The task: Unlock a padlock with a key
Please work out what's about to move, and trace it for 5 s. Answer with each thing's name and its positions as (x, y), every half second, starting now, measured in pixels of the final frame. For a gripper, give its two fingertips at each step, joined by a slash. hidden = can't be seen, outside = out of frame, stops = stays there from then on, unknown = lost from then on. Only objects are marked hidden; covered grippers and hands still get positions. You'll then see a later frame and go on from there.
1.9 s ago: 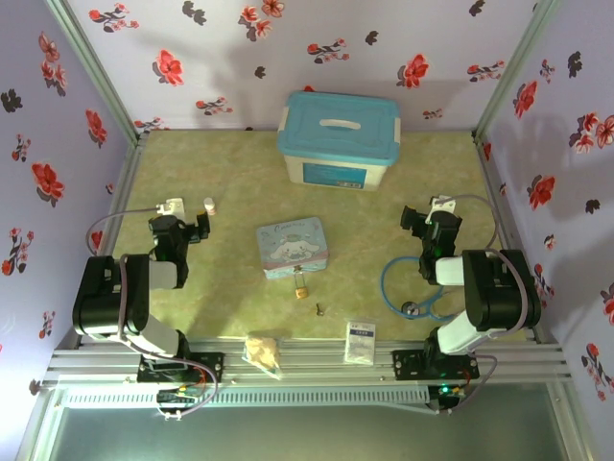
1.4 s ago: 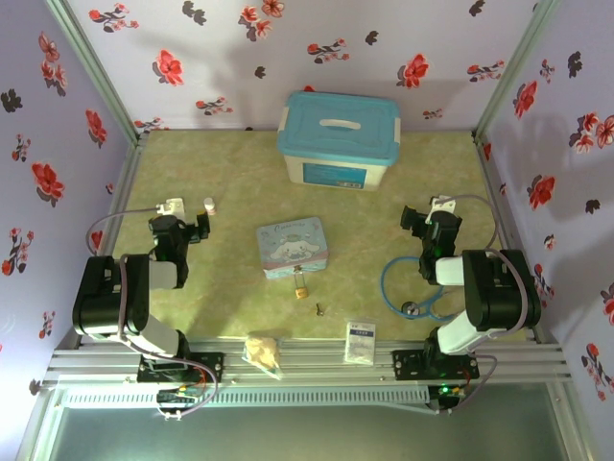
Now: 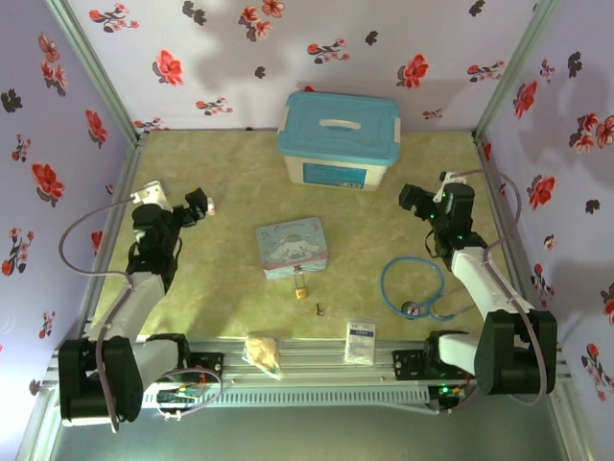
small metal key: (319, 310) (319, 310) hidden hidden hidden hidden (322, 293) (320, 275) (311, 266) (305, 261) (302, 253)
robot's left gripper: (166, 197)/(197, 187) (254, 236)/(280, 240) (286, 274)/(305, 277) (283, 285)/(302, 286) (282, 287)/(302, 287) (282, 282)/(301, 282) (290, 272)/(305, 266) (296, 268)/(305, 255) (304, 263)/(309, 253) (304, 256)/(304, 256) (297, 250)/(297, 250)
robot's right gripper: (410, 188)/(441, 198) (339, 257)/(363, 252) (318, 300)/(335, 294) (317, 312)/(329, 307) (318, 310)/(329, 306) (324, 301)/(325, 300) (329, 290)/(329, 290) (328, 268)/(329, 267) (314, 262)/(315, 261) (308, 257)/(308, 257) (305, 253)/(323, 250)

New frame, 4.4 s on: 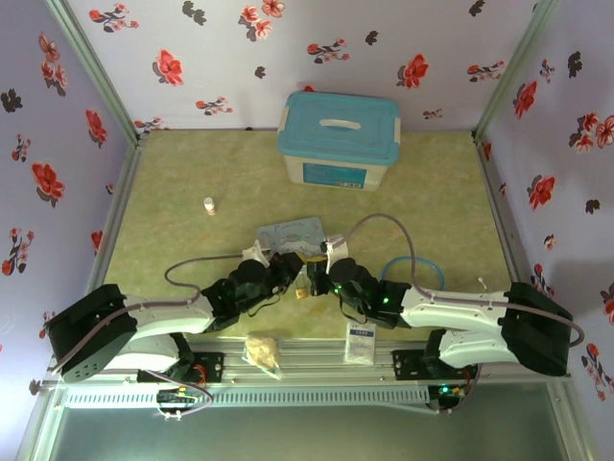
small metal key: (306, 263) (303, 255) (300, 246) (298, 241) (298, 239) (298, 238) (298, 235) (297, 232) (295, 234) stops
robot's left gripper: (305, 257)/(305, 256) (297, 253)/(297, 252) (301, 240)/(301, 240) (299, 232)/(299, 232) (297, 228)/(297, 228) (297, 229)/(297, 229) (296, 230)/(296, 230) (297, 227)/(297, 227) (291, 229)/(291, 229) stops
robot's right gripper: (309, 259)/(310, 258) (300, 257)/(316, 252) (307, 237)/(311, 236) (301, 238)/(301, 236) (301, 237)/(301, 236) (301, 235)/(301, 234) (300, 234)/(300, 234) (300, 231)/(300, 231) (299, 233)/(299, 233) stops

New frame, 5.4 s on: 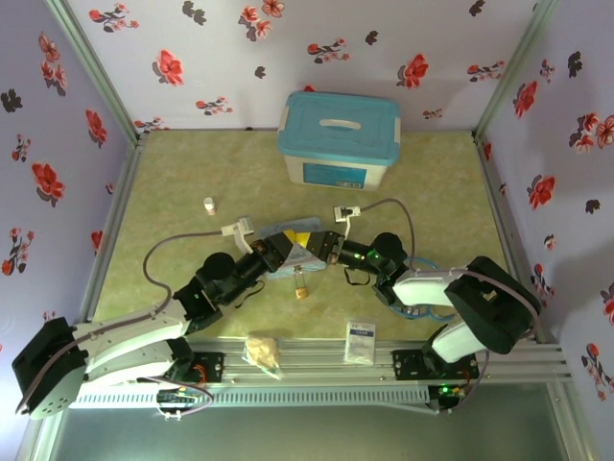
light blue cartoon tin box: (293, 248) (293, 248) (293, 248) (293, 248) (293, 245) (294, 240) (294, 236) (295, 232) (295, 229) (292, 226) (290, 224)
brass padlock: (300, 286) (300, 286) (300, 286) (300, 286) hidden (302, 280) hidden hidden hidden hidden (300, 249)
small metal key: (294, 236) (306, 240) (321, 249) (325, 247) (326, 245) (328, 247) (331, 249) (334, 252) (333, 256) (328, 261) (322, 267)
robot's left gripper: (287, 233)/(292, 231) (275, 246)/(285, 242) (288, 272)/(302, 268) (297, 279)/(313, 277) (301, 274)/(307, 273) (306, 258)/(308, 258) (305, 264)/(313, 262) (309, 267)/(316, 266) (310, 266)/(313, 265) (307, 258)/(310, 257) (307, 252)/(308, 251)
robot's right gripper: (297, 234)/(297, 234) (312, 239)/(312, 239) (326, 246)/(327, 246) (331, 244)/(331, 244) (332, 243)/(333, 243) (334, 245)/(335, 245) (337, 251)/(337, 251) (340, 251)/(340, 251) (341, 260)/(341, 261) (330, 272)/(330, 273) (326, 270)/(326, 270)

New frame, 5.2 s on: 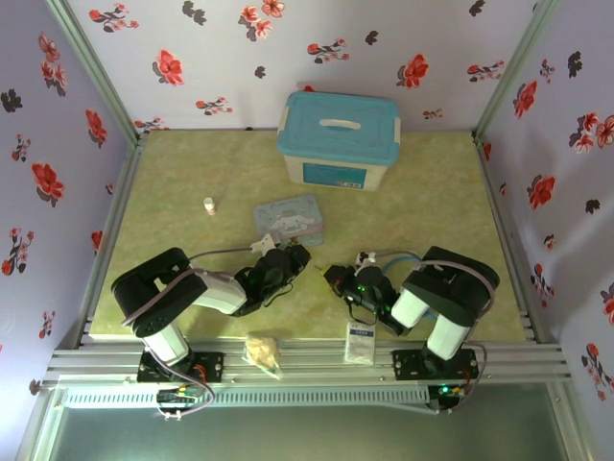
brass padlock: (300, 249) (301, 249) (303, 249) (304, 248) (305, 246) (306, 246) (305, 244) (303, 241) (302, 239) stops
small metal key: (319, 269) (317, 267) (316, 264) (317, 262) (317, 260) (319, 259) (317, 256) (315, 252) (315, 250) (316, 248) (318, 245)
robot's left gripper: (307, 251)/(308, 249) (307, 250)/(309, 248) (309, 249)/(310, 248) (310, 249)/(312, 247) (311, 247)/(313, 245) (312, 247)/(313, 245) (310, 245)/(312, 243) (306, 241)/(308, 239) (308, 241)/(309, 239) stops
robot's right gripper: (324, 269)/(324, 270) (321, 267)/(321, 267) (320, 266)/(320, 267) (321, 263)/(321, 263) (323, 260)/(323, 261) (323, 259)/(323, 260) (322, 257)/(322, 257) (317, 251)/(318, 252) (320, 251)/(320, 251) (318, 248)/(318, 248) (322, 243)/(322, 243)

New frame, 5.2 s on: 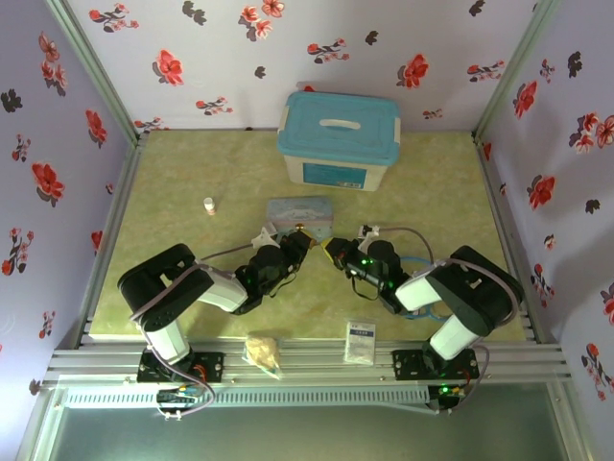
light blue cartoon tin box: (299, 220) (300, 221) (300, 222) (301, 223) (304, 223) (305, 222) (307, 222) (313, 221) (319, 220) stops
brass padlock: (307, 236) (307, 239) (308, 242) (309, 245) (311, 246) (312, 246) (313, 246) (315, 245) (318, 243) stops
small metal key: (319, 244) (319, 247) (319, 251) (320, 254) (321, 254) (321, 254) (322, 254) (325, 253) (328, 253) stops
robot's left gripper: (312, 236)/(312, 234) (314, 240)/(315, 238) (311, 241)/(312, 239) (313, 246)/(314, 244) (314, 246)/(314, 243) (314, 242)/(314, 239) (315, 244)/(316, 242) (319, 245)/(320, 242) (324, 242)/(324, 240) stops
robot's right gripper: (323, 241)/(323, 242) (326, 247)/(326, 248) (323, 248)/(323, 248) (325, 253)/(326, 253) (324, 254)/(325, 254) (325, 250)/(325, 250) (325, 253)/(325, 253) (327, 256)/(327, 256) (330, 254)/(331, 255) stops

